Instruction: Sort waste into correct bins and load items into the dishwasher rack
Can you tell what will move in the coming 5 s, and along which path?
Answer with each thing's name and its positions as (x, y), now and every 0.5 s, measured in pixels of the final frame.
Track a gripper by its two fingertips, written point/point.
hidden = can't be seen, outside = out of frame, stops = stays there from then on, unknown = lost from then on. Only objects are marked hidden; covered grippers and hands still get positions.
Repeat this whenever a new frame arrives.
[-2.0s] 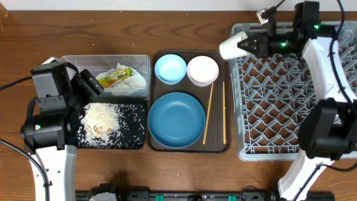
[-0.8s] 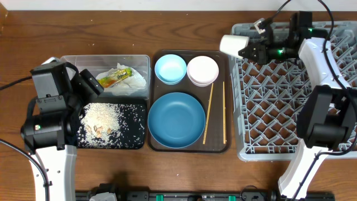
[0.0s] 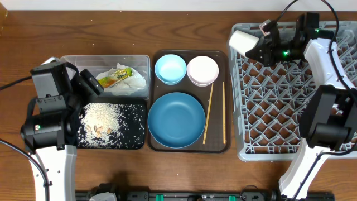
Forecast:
white cup: (244, 43) (241, 42) (240, 42) (243, 47) (246, 52) (247, 53) (247, 53) (247, 53) (247, 53) (247, 53) hidden
pink bowl: (202, 71) (202, 71) (202, 71) (202, 71) (202, 71) (202, 71) (202, 71) (202, 71) (202, 71) hidden (231, 66)
robot's right gripper: (246, 54)/(246, 54) (244, 54)/(244, 54) (244, 55)/(244, 55) (245, 60)/(245, 60) (248, 70)/(248, 70) (255, 54)/(256, 54) (197, 82)/(204, 78) (184, 83)/(194, 77) (195, 82)/(202, 77) (199, 83)/(199, 83) (207, 76)/(207, 76)

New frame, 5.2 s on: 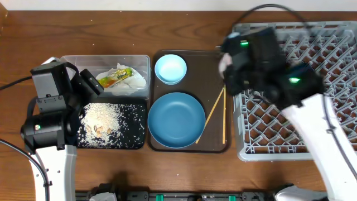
pink bowl: (231, 66) (247, 75) (247, 69) (248, 70) (251, 75) (254, 79) (258, 86) stops
robot's right gripper: (226, 74)/(226, 74) (248, 77)/(248, 77) (255, 72)/(255, 72) (248, 71)/(248, 71) (250, 79)/(250, 79) (264, 82)/(264, 81) (280, 77)/(283, 80) (242, 68)/(253, 68) (204, 101)/(210, 101) (211, 107)/(213, 108) (213, 108)/(213, 108)

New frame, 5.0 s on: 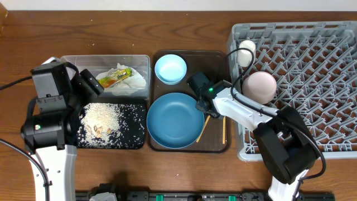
wooden chopstick: (210, 114) (214, 108) (239, 93) (250, 103) (243, 112) stops
wooden chopstick: (224, 113) (224, 113) (224, 113) (224, 113) (224, 113) (223, 113) (221, 113) (219, 113) (228, 104) (245, 90) (248, 94)
robot's right gripper: (213, 108)/(213, 108) (208, 96)/(208, 96) (245, 86)/(245, 86) (248, 90)/(254, 90) (223, 87)/(236, 86) (203, 109)/(214, 108) (215, 122)/(224, 122) (218, 121)/(220, 121) (212, 100)/(212, 100) (248, 97)/(248, 97) (249, 102)/(249, 102)

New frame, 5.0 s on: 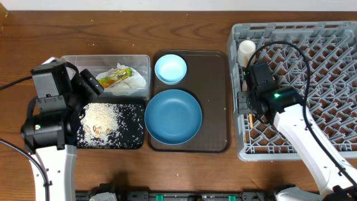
wooden chopstick: (248, 93) (244, 102) stops
large dark blue plate: (173, 117) (173, 117) (173, 117) (173, 117) (173, 117) (173, 117) (173, 117) (174, 118) (180, 119) (180, 112) (179, 103)
robot's right gripper: (249, 101)/(249, 101) (242, 103)/(247, 102) (181, 115)/(185, 112) (157, 140)/(160, 133) (161, 140)/(162, 137) (155, 135)/(156, 131) (162, 143)/(162, 141) (165, 145)/(165, 145) (170, 148)/(170, 147) (162, 134)/(162, 134) (218, 49)/(218, 49)

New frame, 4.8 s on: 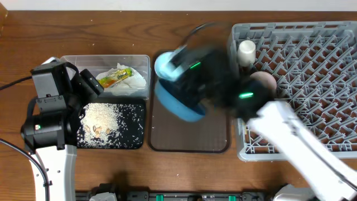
large dark blue plate: (181, 98) (177, 113) (179, 114) (180, 115) (182, 116) (187, 90) (254, 32) (269, 33) (288, 42) (295, 58) (294, 66)
robot's right gripper: (181, 77)/(181, 77) (250, 48)/(250, 48) (173, 99)/(179, 92) (160, 136)/(167, 129) (163, 138)/(165, 136) (169, 94)/(169, 94) (250, 36)/(250, 36) (275, 36)/(275, 36) (296, 49)/(296, 49) (307, 73)/(310, 81) (316, 59)/(331, 75)

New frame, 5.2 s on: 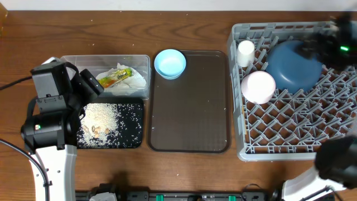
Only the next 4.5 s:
small light blue bowl: (170, 64) (170, 64) (170, 64) (170, 64) (170, 64) (170, 65) (170, 67) (183, 75) (196, 83) (200, 93)
robot's right gripper: (291, 49)/(315, 57) (179, 70)/(205, 54) (164, 79)/(180, 64) (166, 74)/(169, 70) (167, 75)/(172, 69) (168, 80)/(172, 74) (171, 82)/(174, 78) (175, 83)/(175, 83) (185, 90)/(185, 90) (190, 87)/(190, 87)

